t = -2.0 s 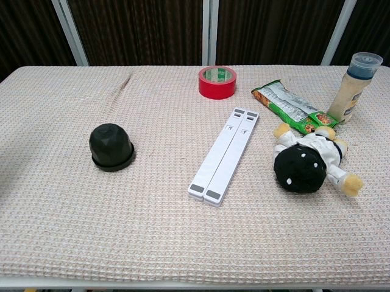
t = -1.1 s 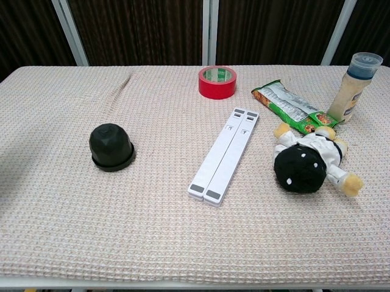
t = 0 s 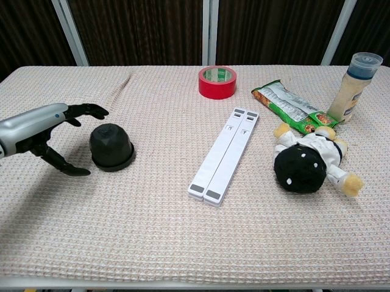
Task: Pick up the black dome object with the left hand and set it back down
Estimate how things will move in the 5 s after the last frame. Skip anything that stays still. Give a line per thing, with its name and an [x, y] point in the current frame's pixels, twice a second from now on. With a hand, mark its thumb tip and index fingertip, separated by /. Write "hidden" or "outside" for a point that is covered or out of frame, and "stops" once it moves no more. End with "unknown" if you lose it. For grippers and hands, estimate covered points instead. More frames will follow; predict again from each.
black dome cover: [111, 145] [111, 145] [111, 145] [112, 145] [112, 145] [111, 134] [96, 97] [92, 58] [99, 72] [100, 71] [118, 80]
black round dice tray: [113, 155] [113, 155] [113, 155] [115, 155] [114, 155] [115, 144] [100, 109] [96, 71] [103, 86] [103, 84] [121, 94]
left robot hand: [90, 173]/[108, 113] [107, 177]/[124, 119] [110, 175]/[126, 122] [116, 174]/[132, 123] [118, 173]/[131, 127] [118, 161]/[130, 122] [104, 128]/[116, 89] [100, 91]/[114, 51] [103, 105]/[120, 65] [103, 104]/[121, 63] [118, 116]/[144, 75]

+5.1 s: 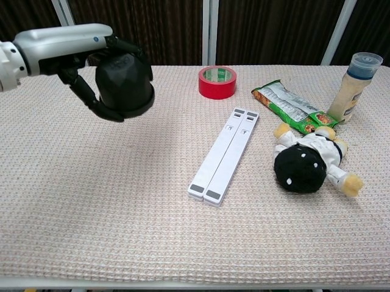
black dome cover: [124, 83] [71, 50] [97, 74] [104, 60] [109, 68] [114, 71] [113, 68] [142, 91] [60, 30] [147, 94] [67, 46]
black round dice tray: [127, 97] [73, 63] [99, 87] [106, 72] [112, 81] [117, 84] [115, 82] [145, 106] [62, 43] [151, 109] [69, 57]
left robot hand: [123, 120]/[152, 78] [77, 80]/[91, 46] [97, 106]/[119, 68] [104, 92]/[129, 58] [113, 102]/[134, 66] [116, 104]/[137, 67] [115, 101]/[136, 64] [142, 130]/[169, 89] [66, 60]/[78, 32] [147, 134]/[175, 92] [73, 73]/[84, 41]

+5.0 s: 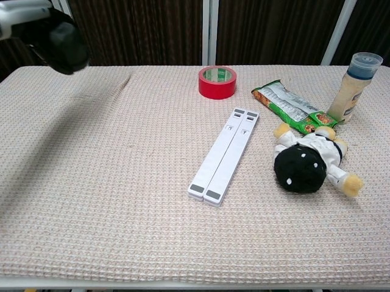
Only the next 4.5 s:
black dome cover: [67, 46] [107, 83] [95, 103] [102, 123] [108, 130] [108, 135] [107, 129] [100, 114] [77, 109] [76, 120]
black round dice tray: [69, 57] [110, 96] [98, 114] [105, 133] [111, 139] [111, 144] stops
left robot hand: [73, 73]/[84, 41] [112, 115]/[129, 79] [101, 131]/[113, 97] [110, 149]/[119, 117] [114, 152]/[128, 109] [110, 150]/[129, 104] [108, 141]/[126, 98] [105, 125]/[117, 83] [82, 118]/[91, 76] [75, 124]/[86, 73]

